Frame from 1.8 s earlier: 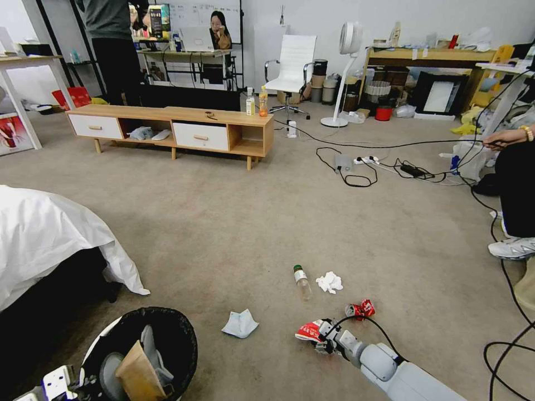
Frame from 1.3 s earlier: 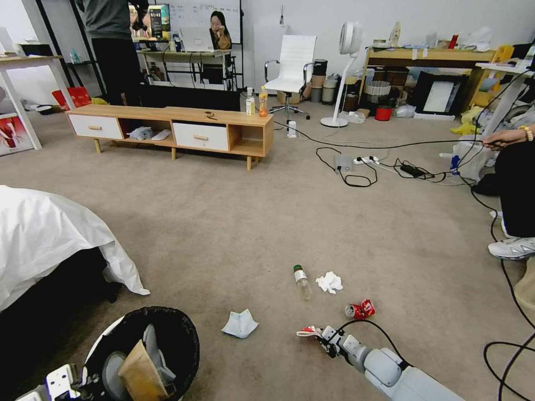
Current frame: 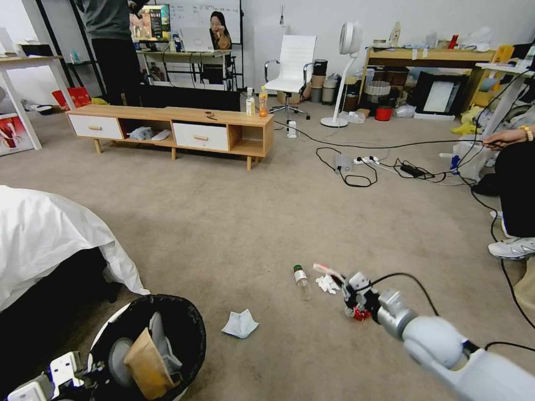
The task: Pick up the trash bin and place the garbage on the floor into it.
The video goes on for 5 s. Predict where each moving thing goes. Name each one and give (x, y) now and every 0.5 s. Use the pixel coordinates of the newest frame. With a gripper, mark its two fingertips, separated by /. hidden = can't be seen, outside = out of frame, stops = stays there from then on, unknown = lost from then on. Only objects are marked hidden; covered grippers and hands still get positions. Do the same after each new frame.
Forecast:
trash bin with black liner: (147, 350) (155, 344) (155, 342) (153, 341) (152, 341) (153, 342) stops
red and white packet: (330, 275) (278, 236) (233, 252) (189, 282) (158, 308) (178, 316) (187, 321) (179, 320) (176, 318) (189, 336) (188, 340)
robot's left gripper: (101, 360)/(102, 359) (110, 349)/(111, 348) (110, 346)/(111, 346) (108, 344)/(109, 344) (106, 343)/(107, 342) (106, 343)/(107, 342) (109, 344)/(110, 343) stops
robot's right gripper: (333, 279)/(333, 279) (287, 231)/(287, 231) (197, 237)/(197, 238) (161, 277)/(161, 277) (159, 310)/(159, 311) (177, 316)/(177, 317) (192, 320)/(191, 320) (178, 320)/(177, 321) (189, 312)/(175, 322) (200, 306)/(165, 332) (202, 289)/(165, 314)

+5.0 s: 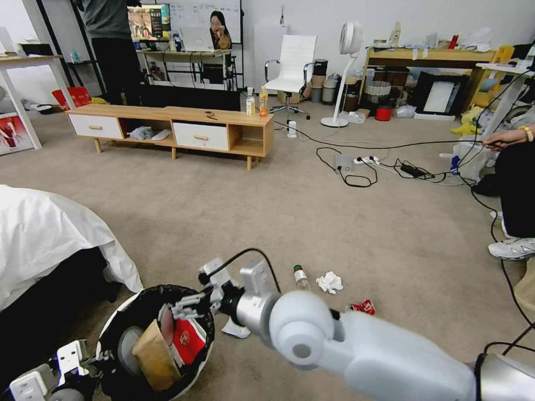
trash bin with black liner: (156, 344) (149, 347) (135, 352) (138, 350) (146, 346) (145, 345) (145, 347) (145, 350) stops
red and white packet: (188, 340) (181, 339) (170, 347) (173, 344) (181, 338) (179, 338) (179, 341) (179, 345) stops
crushed red soda can: (360, 310) hidden (360, 310) (360, 310) (360, 310) (364, 312) (376, 318) (385, 322) (386, 322) (393, 326) (402, 331)
robot's left gripper: (111, 347)/(112, 346) (104, 350)/(105, 350) (88, 359)/(89, 358) (89, 358)/(90, 357) (98, 352)/(99, 352) (96, 351)/(97, 350) (96, 353)/(97, 353) (97, 357)/(98, 357) stops
robot's right gripper: (202, 289)/(165, 314) (243, 228)/(205, 243) (354, 191)/(317, 196) (430, 200)/(381, 202) (440, 220)/(387, 221) (434, 229)/(383, 229) (430, 229)/(379, 230) (428, 229)/(377, 232) stops

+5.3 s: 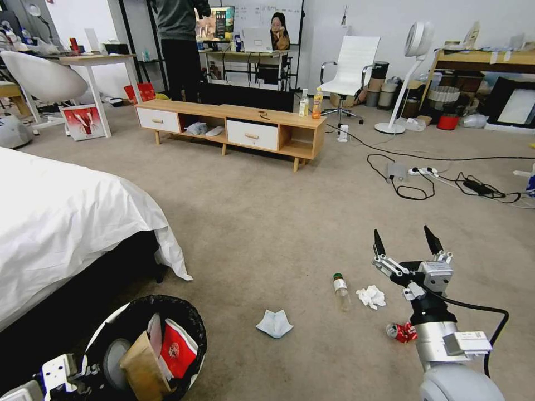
trash bin with black liner: (145, 353) (145, 353) (146, 353) (146, 353) (146, 353) (147, 354) (148, 355) (150, 357) (151, 358) stops
red and white packet: (178, 348) (178, 349) (178, 350) (179, 350) (179, 350) (179, 351) (180, 353) (182, 355) (183, 357) stops
crushed red soda can: (403, 332) (409, 343) (412, 350) stops
robot's left gripper: (96, 361)/(97, 360) (97, 361)/(98, 361) (98, 362)/(99, 362) (98, 362)/(99, 362) (98, 363)/(99, 362) (98, 362)/(99, 361) (100, 364)/(101, 363) (102, 366)/(103, 365) (103, 368)/(104, 368) (107, 369)/(108, 369) (107, 372)/(108, 371)
robot's right gripper: (426, 231)/(376, 234) (426, 232)/(376, 235) (424, 233)/(375, 236) (425, 233)/(376, 236) (439, 240)/(392, 241) (440, 293)/(396, 289) (443, 317)/(404, 332) (436, 332)/(410, 359) (427, 343)/(404, 369) (441, 350)/(417, 374) (446, 350)/(421, 372)

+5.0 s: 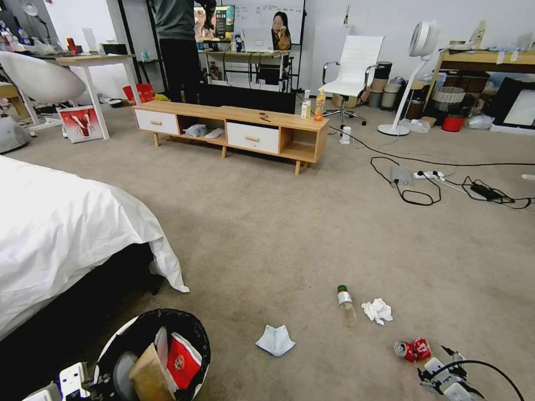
robot's left gripper: (107, 372)/(108, 371) (108, 373)/(109, 373) (108, 374)/(109, 374) (111, 375)/(112, 375) (112, 377)/(113, 376) (110, 378)/(111, 378) (110, 379)/(111, 379) (112, 379)/(114, 379) (118, 379)/(119, 378) stops
robot's right gripper: (446, 350)/(421, 372) (438, 343)/(413, 363) (432, 344)/(408, 364) (432, 347)/(408, 367) (432, 343)/(409, 362) (425, 339)/(402, 358) (414, 341)/(394, 357) (414, 345)/(397, 360) (421, 347)/(403, 362) (407, 348)/(399, 354) (406, 349)/(400, 354)

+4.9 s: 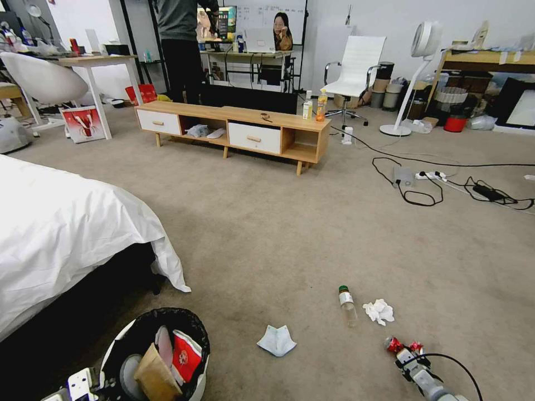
trash bin with black liner: (155, 360) (157, 359) (163, 355) (168, 348) (166, 344) (155, 339) (151, 336) (153, 336) (155, 337) (156, 339) (156, 342)
red and white packet: (186, 357) (188, 356) (193, 351) (198, 345) (196, 339) (188, 332) (182, 329) (185, 328) (188, 330) (190, 332) (188, 334)
crushed red soda can: (404, 348) (405, 335) (367, 278) (322, 228) (198, 236) (155, 280) (148, 305) (170, 316) (181, 330) (186, 342) (189, 342)
robot's left gripper: (115, 383)/(116, 382) (116, 381)/(118, 380) (120, 373)/(121, 372) (124, 358)/(125, 357) (122, 350)/(123, 349) (111, 340)/(112, 339) (108, 338)/(109, 337) (110, 338)/(111, 337) (113, 339)/(113, 339) (113, 341)/(114, 341) (114, 343)/(115, 343)
robot's right gripper: (405, 350)/(399, 355) (407, 336)/(400, 341) (391, 277)/(384, 282) (317, 226)/(307, 232) (207, 238)/(196, 244) (165, 281)/(152, 289) (157, 312)/(145, 320) (171, 319)/(159, 327) (198, 323)/(182, 333) (198, 306)/(159, 331) (189, 283)/(147, 308)

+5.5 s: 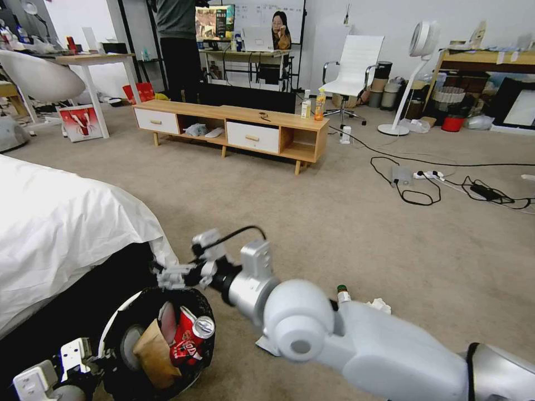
trash bin with black liner: (157, 344) (144, 348) (130, 351) (127, 352) stops
red and white packet: (187, 337) (174, 341) (161, 345) (159, 345) stops
crushed red soda can: (191, 341) (180, 345) (168, 350) stops
robot's left gripper: (113, 346)/(114, 346) (97, 354)/(98, 354) (85, 360)/(86, 360) (77, 360)/(78, 360) (76, 364)/(77, 363) (76, 366)/(77, 366) stops
robot's right gripper: (196, 243)/(152, 263) (265, 205)/(228, 217) (312, 241)/(277, 252) (306, 307)/(272, 315) (303, 332)/(270, 335) (301, 328)/(270, 327) (282, 330)/(253, 329) (286, 330)/(258, 330) (290, 332)/(262, 332) (291, 336)/(264, 336) (293, 338)/(268, 338)

